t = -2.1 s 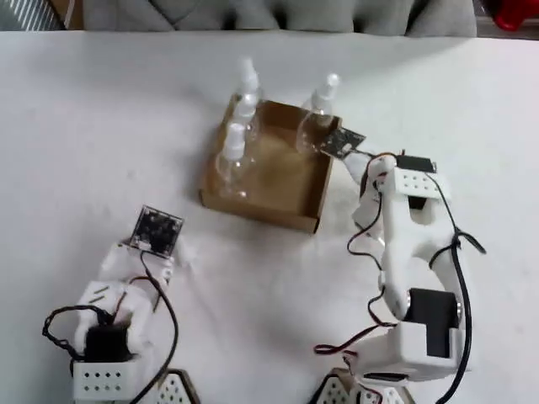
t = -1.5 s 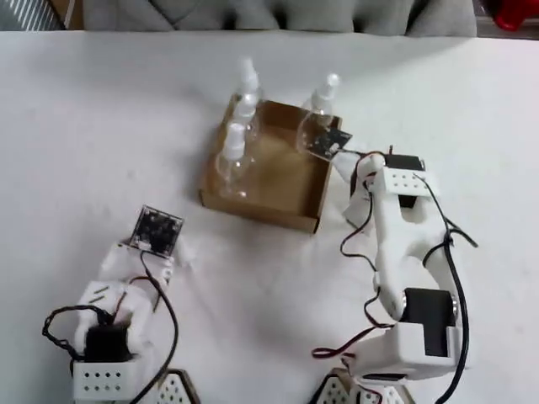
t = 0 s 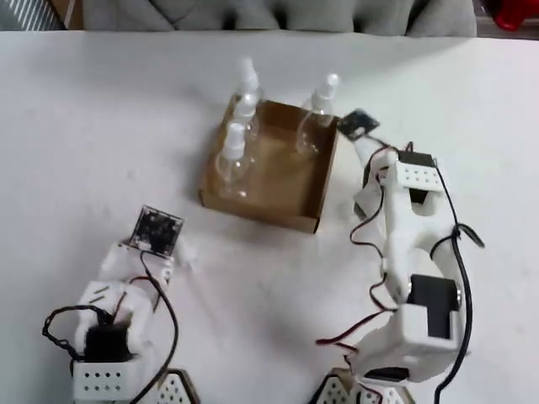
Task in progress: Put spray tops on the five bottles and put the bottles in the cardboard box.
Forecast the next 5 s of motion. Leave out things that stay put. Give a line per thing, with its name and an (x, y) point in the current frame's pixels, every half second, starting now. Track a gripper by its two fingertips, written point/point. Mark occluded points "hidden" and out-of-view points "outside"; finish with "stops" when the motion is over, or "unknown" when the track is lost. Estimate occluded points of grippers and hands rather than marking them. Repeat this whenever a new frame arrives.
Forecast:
clear plastic bottle: (372, 212) (371, 209) (357, 205) (344, 198) (344, 191) stops
left gripper: (154, 273)/(161, 274) (154, 273)/(161, 274) (154, 273)/(161, 274) (154, 273)/(161, 274) (154, 273)/(161, 274) (151, 259)/(159, 260) (149, 237)/(158, 238) (162, 235)/(195, 237) (171, 252)/(205, 255) (176, 257)/(212, 259) (177, 247)/(202, 247)
right gripper: (355, 213)/(382, 198) (353, 197)/(384, 190) (338, 186)/(374, 180) (328, 181)/(365, 176) (330, 170)/(368, 172) (332, 168)/(370, 172) (333, 169)/(372, 173) (333, 167)/(373, 172) stops

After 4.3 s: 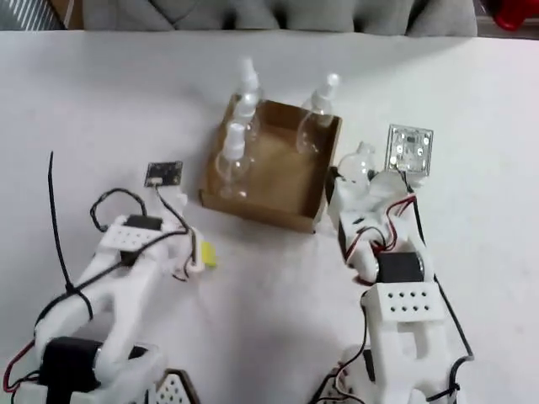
clear plastic bottle: (347, 192) (347, 192) (349, 186) (312, 189) (292, 198) (257, 223) (240, 237) (237, 242) stops
white spray top with tube: (190, 261) (190, 261) hidden (171, 203) (150, 162) (87, 111) (68, 67) (135, 123) (154, 127) (156, 138) (157, 148)
left gripper: (175, 258)/(215, 263) (178, 254)/(207, 252) (176, 237)/(195, 238) (164, 205)/(187, 205) (139, 153)/(169, 155) (58, 101)/(110, 89) (41, 62)/(100, 47) (107, 110)/(162, 105) (132, 113)/(177, 110) (132, 125)/(177, 120) (133, 137)/(177, 131)
right gripper: (333, 167)/(373, 172) (333, 167)/(373, 172) (335, 162)/(377, 167) (286, 183)/(333, 172) (267, 190)/(314, 177) (228, 223)/(267, 197) (210, 242)/(242, 209) (205, 248)/(234, 214) (206, 249)/(234, 214) (207, 250)/(235, 216) (208, 252)/(236, 218)

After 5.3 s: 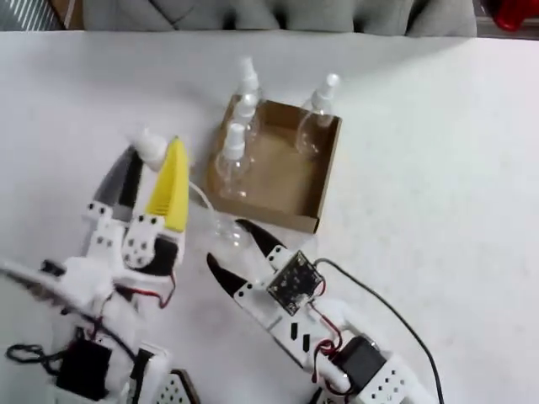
clear plastic bottle: (238, 246) (239, 246) (239, 247) (241, 249) (241, 244) (245, 242) (252, 239) (261, 227) (269, 210) (263, 206) (250, 208)
white spray top with tube: (158, 155) (196, 178) (219, 199) (226, 209) (229, 207) (232, 206) (240, 201) (253, 190) (270, 173) (277, 171) (283, 184)
left gripper: (134, 144)/(177, 137) (179, 169)/(215, 169) (207, 194)/(237, 197) (213, 207)/(250, 215) (219, 215)/(275, 239) (215, 218)/(273, 248) (201, 231)/(236, 248) (197, 235)/(211, 242) (222, 238)/(226, 242) (250, 247)/(255, 251) (249, 242)/(254, 247)
right gripper: (209, 253)/(237, 220) (210, 254)/(238, 221) (211, 255)/(241, 221) (213, 255)/(245, 219) (215, 246)/(246, 213) (218, 244)/(250, 211) (224, 238)/(256, 208) (234, 226)/(268, 198) (244, 206)/(283, 181) (242, 199)/(285, 175) (237, 202)/(276, 180)

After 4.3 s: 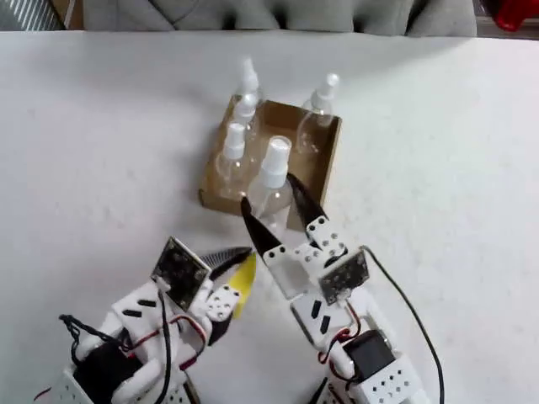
clear plastic bottle: (269, 205) (256, 207) (243, 210) (261, 196) (284, 175) (291, 159) (294, 156) (301, 156) (304, 161) stops
white spray top with tube: (275, 166) (281, 179) (287, 192) (302, 182) (312, 159) (310, 140) (307, 135) (311, 128) (313, 129) stops
left gripper: (251, 248)/(255, 252) (249, 244)/(254, 249) (248, 240)/(253, 245) (213, 230)/(219, 233) (178, 231)/(184, 233) (171, 239)/(178, 241) (170, 247)/(178, 249) stops
right gripper: (244, 198)/(288, 173) (239, 200)/(280, 178) (234, 203)/(271, 183) (251, 189)/(291, 171) (267, 167)/(312, 156) (271, 151)/(316, 142) (272, 147)/(315, 137) (281, 147)/(321, 139) (285, 151)/(324, 143) stops

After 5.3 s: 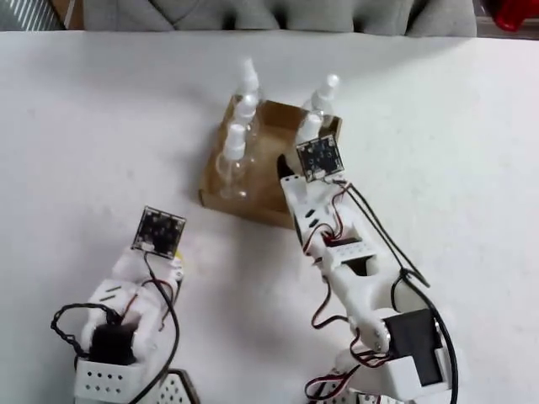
right gripper: (281, 154)/(321, 146) (282, 154)/(320, 146) (282, 154)/(320, 146) (281, 161)/(327, 150) (280, 167)/(333, 152) (278, 165)/(337, 149) (274, 161)/(338, 146) (275, 156)/(340, 141) (277, 148)/(344, 136) (277, 151)/(347, 139) (307, 152)/(383, 141)

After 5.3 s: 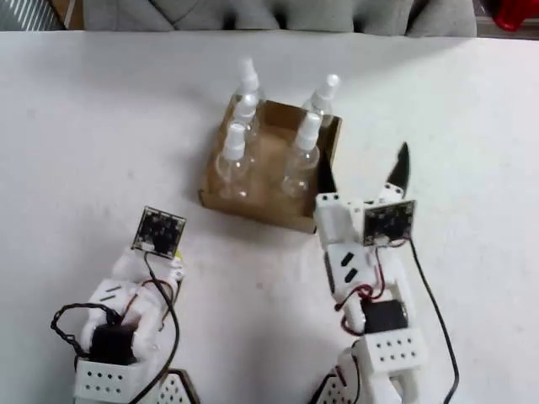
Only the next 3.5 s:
left gripper: (170, 250)/(178, 252) (170, 250)/(178, 252) (170, 250)/(178, 252) (170, 250)/(178, 252) (170, 250)/(178, 252) (169, 252)/(176, 254) (160, 262)/(168, 264) (152, 272)/(160, 274)
right gripper: (325, 152)/(405, 142) (360, 171)/(440, 177) (371, 208)/(445, 218) (365, 227)/(409, 232) (359, 253)/(371, 256) (356, 277)/(368, 279) stops

